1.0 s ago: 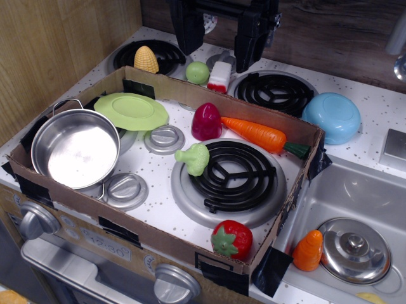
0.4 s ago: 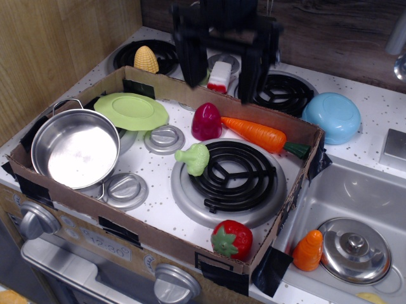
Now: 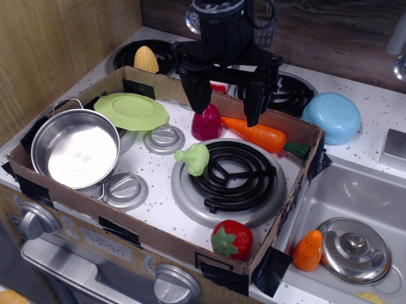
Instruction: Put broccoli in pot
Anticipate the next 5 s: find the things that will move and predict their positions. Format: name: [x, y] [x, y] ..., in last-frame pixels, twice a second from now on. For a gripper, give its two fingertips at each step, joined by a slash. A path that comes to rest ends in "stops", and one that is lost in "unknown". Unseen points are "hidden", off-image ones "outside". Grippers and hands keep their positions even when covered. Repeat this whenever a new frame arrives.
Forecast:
green toy broccoli: [194, 158] [194, 158] [194, 158] [194, 158] [195, 159] [197, 159] [195, 148] [171, 107] [105, 112] [77, 139] [62, 159]
black robot gripper: [200, 113]/[252, 126] [177, 118]/[226, 128] [171, 138]/[218, 148] [171, 153]/[217, 164] [173, 163]/[219, 172] [181, 169]/[216, 175] [180, 156]/[211, 165] [154, 117]/[189, 126] [88, 123]/[125, 130] [57, 130]/[95, 141] [41, 132]/[80, 145]

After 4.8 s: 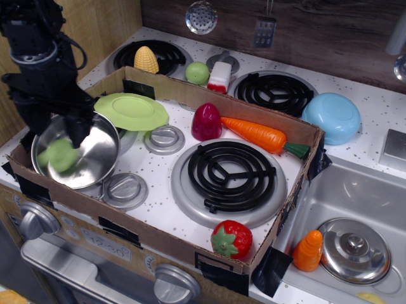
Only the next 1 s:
green toy broccoli: [60, 156] [65, 163] [71, 171]
black robot gripper: [39, 134]/[77, 147] [45, 128]/[84, 141] [51, 121]/[92, 136]

